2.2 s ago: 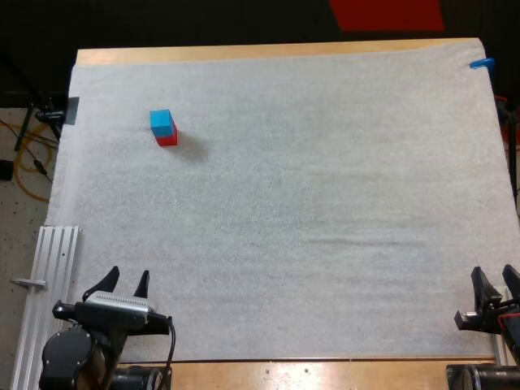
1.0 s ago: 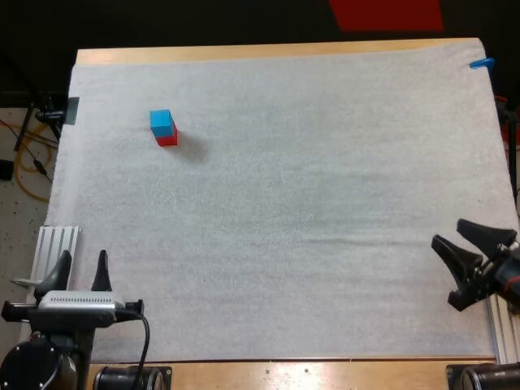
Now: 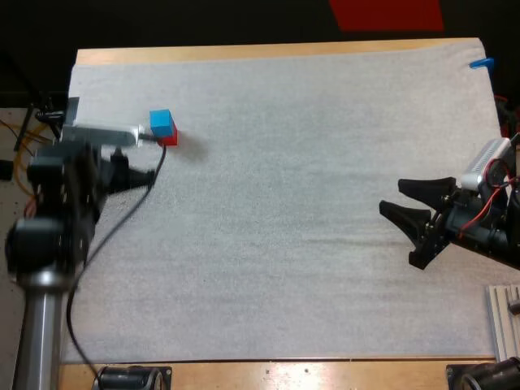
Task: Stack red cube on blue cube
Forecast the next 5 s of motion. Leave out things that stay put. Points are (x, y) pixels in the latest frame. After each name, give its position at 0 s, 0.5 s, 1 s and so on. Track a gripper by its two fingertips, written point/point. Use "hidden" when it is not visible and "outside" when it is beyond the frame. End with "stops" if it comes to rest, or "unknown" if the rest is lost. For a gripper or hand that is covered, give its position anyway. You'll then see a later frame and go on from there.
blue cube: (162, 124) (162, 124) (162, 124) (162, 124) (162, 124) (170, 127) (190, 134) (209, 142) (208, 142) (263, 158) (310, 188)
red cube: (167, 134) (167, 134) (167, 134) (167, 134) (167, 134) (169, 134) (175, 135) (180, 135) (187, 136) (248, 149) (309, 163)
robot's left gripper: (92, 146)/(120, 143) (101, 92)/(101, 92) (121, 101)/(121, 101) (143, 115)/(143, 115) (145, 114)/(145, 114) (149, 121)/(149, 121) (158, 117)/(158, 117) (173, 125)/(173, 125) (181, 131)/(181, 131) (241, 146)/(241, 146) (279, 131)/(279, 131)
robot's right gripper: (384, 209)/(401, 181) (386, 206)/(405, 177) (388, 202)/(407, 174) (388, 203)/(407, 174) (389, 201)/(408, 174) stops

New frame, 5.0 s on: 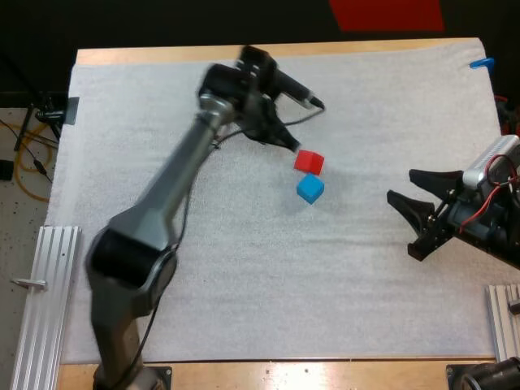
red cube: (309, 163) (321, 145) (323, 144) (323, 144) (323, 144) (323, 144) (323, 144) (325, 138) (328, 125) (332, 104) (317, 154)
robot's left gripper: (279, 131)/(279, 131) (216, 101)/(216, 101) (170, 170)/(170, 170) (148, 252)/(148, 252) (128, 249)/(161, 265) (127, 249)/(162, 265) (127, 249)/(162, 265) (127, 247)/(162, 263) (128, 242)/(163, 258) stops
robot's right gripper: (391, 199)/(411, 172) (408, 183)/(434, 159) (401, 186)/(425, 164) (388, 176)/(410, 148) (356, 137)/(371, 107) (325, 132)/(335, 105) (319, 146)/(328, 119) (320, 152)/(328, 133) (329, 123)/(342, 103) (325, 119)/(341, 98) (310, 167)/(324, 147)

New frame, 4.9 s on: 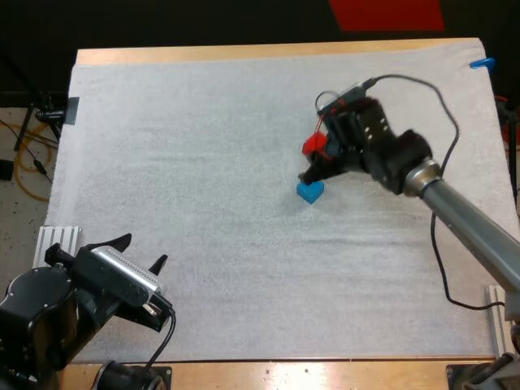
red cube: (317, 147) (316, 171) (311, 179) stops
robot's left gripper: (128, 242)/(163, 258) (128, 242)/(163, 258) (128, 242)/(163, 258) (128, 242)/(163, 258) (131, 242)/(165, 259) (114, 162)/(151, 170) (83, 160)/(123, 165) (98, 247)/(136, 253) (110, 301)/(145, 306) (121, 284)/(154, 289) (126, 273)/(158, 277)
robot's right gripper: (310, 159)/(325, 139) (311, 181)/(325, 162) (307, 187)/(321, 169) (306, 189)/(322, 167) (306, 168)/(326, 141) (395, 110)/(428, 90) (514, 114)/outside (470, 211)/(514, 194) (473, 271)/(518, 255) (481, 279)/outside (471, 280)/(514, 267)

